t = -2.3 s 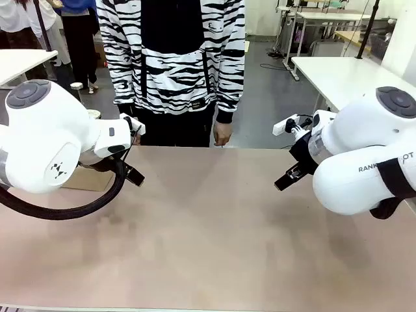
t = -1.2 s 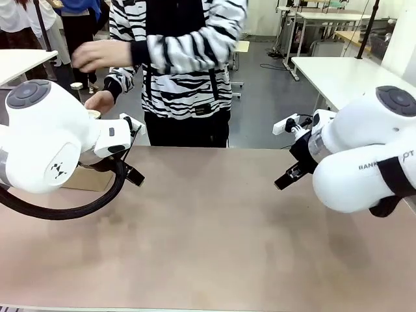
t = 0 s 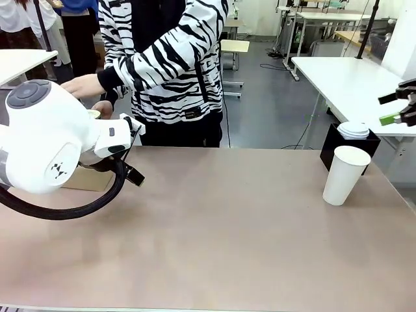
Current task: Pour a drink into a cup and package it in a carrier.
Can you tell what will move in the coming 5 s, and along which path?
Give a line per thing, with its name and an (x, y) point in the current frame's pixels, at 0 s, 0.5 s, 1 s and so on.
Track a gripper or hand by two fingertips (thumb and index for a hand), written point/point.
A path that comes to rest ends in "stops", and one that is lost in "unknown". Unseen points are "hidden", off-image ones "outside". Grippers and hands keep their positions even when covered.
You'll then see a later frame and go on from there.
white paper cup: (345, 175) (345, 175) (345, 175) (345, 175) (345, 175) (345, 175) (345, 175) (341, 174) (338, 171) (337, 171) (323, 152)
glass French press: (93, 135) (93, 135) (93, 135) (93, 135) (93, 135) (93, 135) (93, 135) (93, 135) (93, 135) (96, 101) (115, 63)
hand on the left: (93, 110)/(96, 118) (93, 109)/(96, 118) (93, 109)/(96, 118) (93, 109)/(96, 118) (93, 109)/(96, 118) (93, 109)/(96, 118) (94, 110)/(96, 119) (94, 111)/(96, 119) (94, 111)/(96, 119) (93, 80)/(95, 89) (104, 43)/(106, 54)
hand on the right: (71, 95)/(59, 90) (73, 99)/(61, 94) (73, 101)/(62, 96) (74, 103)/(63, 97) (76, 105)/(65, 99) (78, 108)/(67, 102) (81, 112)/(69, 106) (83, 116)/(72, 110) (83, 115)/(72, 110) (77, 81)/(66, 78) (101, 32)/(88, 29)
robot's right gripper: (378, 103)/(379, 121) (379, 105)/(380, 123) outside (391, 165)/(395, 182) (364, 171)/(365, 187) (361, 171)/(362, 187) (352, 168)/(353, 184) (342, 165)/(342, 180) (329, 163)/(329, 176) (327, 163)/(327, 175) (321, 153)/(321, 164)

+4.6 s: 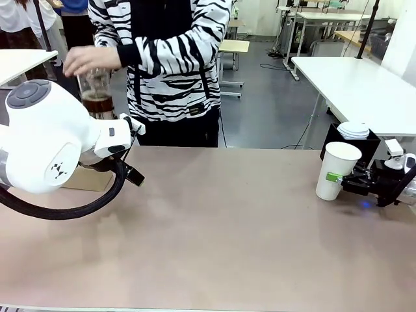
white paper cup: (337, 171) (319, 148) (266, 123) (250, 130) (247, 134) stops
glass French press: (97, 93) (120, 55) (126, 64) (135, 68) (160, 67) (179, 71) (200, 84) (218, 101) (222, 109) stops
hand on the left: (92, 72)/(94, 82) (107, 36)/(109, 47) (109, 40)/(115, 52) (118, 44)/(123, 56) (143, 43)/(147, 55) (164, 47)/(167, 59) (189, 61)/(188, 73) (210, 80)/(209, 90) (219, 85)/(216, 96) (222, 83)/(218, 96) (225, 81)/(220, 93)
hand on the right: (76, 72)/(64, 70) (107, 22)/(94, 19) (114, 31)/(102, 28) (125, 34)/(113, 32) (154, 35)/(142, 33) (175, 39)/(165, 36) (193, 47)/(199, 50) (211, 60)/(226, 70) (218, 69)/(235, 84) (219, 70)/(237, 86) (221, 70)/(240, 87)
robot's right gripper: (327, 163)/(326, 175) (315, 145)/(314, 155) (260, 117)/(253, 123) (245, 125)/(238, 129) (242, 129)/(235, 134) stops

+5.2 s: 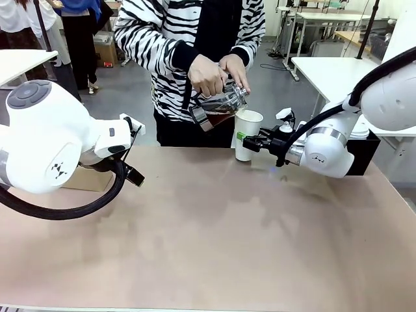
glass French press: (219, 107) (221, 106) (222, 105) (222, 104) (223, 104) (222, 104) (207, 107) (146, 116) (96, 133) (90, 135) (90, 135)
hand on the left: (226, 80)/(221, 92) (229, 79)/(224, 91) (232, 77)/(227, 90) (234, 76)/(228, 90) (234, 76)/(229, 89) (229, 76)/(224, 90) (199, 83)/(197, 95) (138, 90)/(137, 101) (94, 107)/(97, 116) (95, 110)/(98, 119) (118, 122)/(119, 130)
hand on the right: (222, 70)/(241, 88) (223, 70)/(244, 89) (226, 71)/(246, 90) (227, 70)/(247, 90) (227, 70)/(248, 89) (223, 68)/(243, 86) (200, 66)/(210, 79) (145, 81)/(136, 84) (94, 107)/(83, 106) (104, 110)/(93, 108) (160, 115)/(155, 116)

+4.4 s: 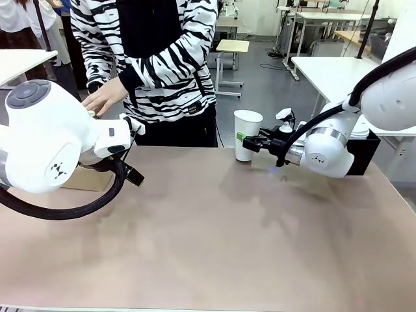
white plastic lid: (353, 128) (353, 128) (353, 128) (353, 128) (353, 128) (353, 128) (326, 65) (262, 103) (249, 114) (248, 117) (248, 119)
hand on the left: (90, 108)/(94, 117) (114, 119)/(115, 128) (137, 131)/(136, 138) (160, 142)/(157, 149) (194, 142)/(190, 148) (187, 142)/(183, 148) (187, 142)/(182, 148) (185, 142)/(180, 148) (210, 131)/(206, 136) (230, 122)/(228, 127) (233, 122)/(234, 127)
hand on the right: (93, 109)/(81, 106) (149, 114)/(142, 114) (205, 119)/(203, 123) (261, 123)/(265, 131) (337, 107)/(344, 116) (342, 123)/(356, 135) (314, 59)/(338, 70) (257, 105)/(267, 112) (238, 113)/(248, 121) (234, 113)/(245, 121) (236, 114)/(243, 123)

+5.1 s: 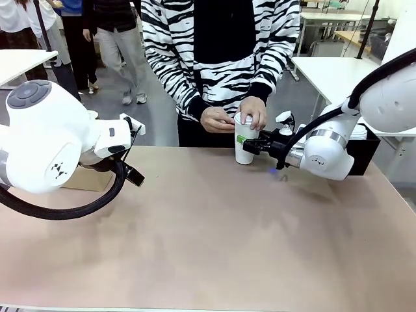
white paper cup: (247, 138) (247, 138) (247, 138) (247, 138) (247, 138) (247, 138) (247, 138) (247, 138) (256, 115) (271, 77) (294, 37)
white plastic lid: (248, 119) (248, 119) (248, 120) (248, 119) (248, 119) (248, 118) (248, 118) (248, 118) (259, 92) (276, 48) hidden
hand on the left: (234, 122)/(235, 127) (233, 133)/(236, 143) (234, 142)/(239, 157) (232, 141)/(240, 159) (197, 142)/(199, 155) (161, 143)/(158, 150) (159, 144)/(154, 151) (169, 142)/(164, 149) (142, 129)/(141, 136) (87, 107)/(90, 116) (93, 109)/(96, 118)
hand on the right: (237, 114)/(243, 123) (236, 115)/(239, 125) (234, 116)/(239, 127) (233, 117)/(246, 127) (235, 121)/(244, 130) (238, 124)/(242, 132) (242, 126)/(245, 133) (256, 134)/(259, 142) (259, 140)/(260, 147) (257, 141)/(255, 148) (240, 138)/(239, 145)
robot's right gripper: (243, 133)/(236, 137) (243, 133)/(236, 138) (243, 133)/(236, 138) (243, 133)/(236, 137) (243, 132)/(236, 137) (243, 132)/(236, 137) (243, 132)/(236, 137) (243, 132)/(236, 137) (245, 123)/(238, 128) (263, 72)/(256, 76) (283, 28)/(277, 30)

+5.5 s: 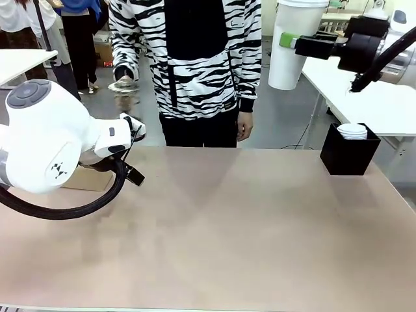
glass French press: (127, 110) (219, 81) (294, 58) (331, 55) (342, 50) (349, 53) (356, 57) (363, 60) (366, 64) stops
hand on the left: (125, 82)/(127, 93) (208, 62)/(208, 73) (280, 42)/(281, 53) (315, 47)/(320, 57) outside outside outside outside outside outside (337, 76)/(334, 83)
hand on the right: (240, 133)/(238, 140) (244, 115)/(242, 122) (248, 102)/(246, 108) outside outside outside outside outside outside outside outside
robot's left gripper: (141, 184)/(119, 169) (141, 184)/(119, 169) (141, 170)/(119, 154) (93, 102)/(63, 92) (74, 110)/(41, 107) (75, 114)/(43, 112) (72, 127)/(51, 125) (72, 127)/(55, 124) (64, 127)/(63, 127) (64, 128)/(64, 128) (61, 120)/(61, 120)

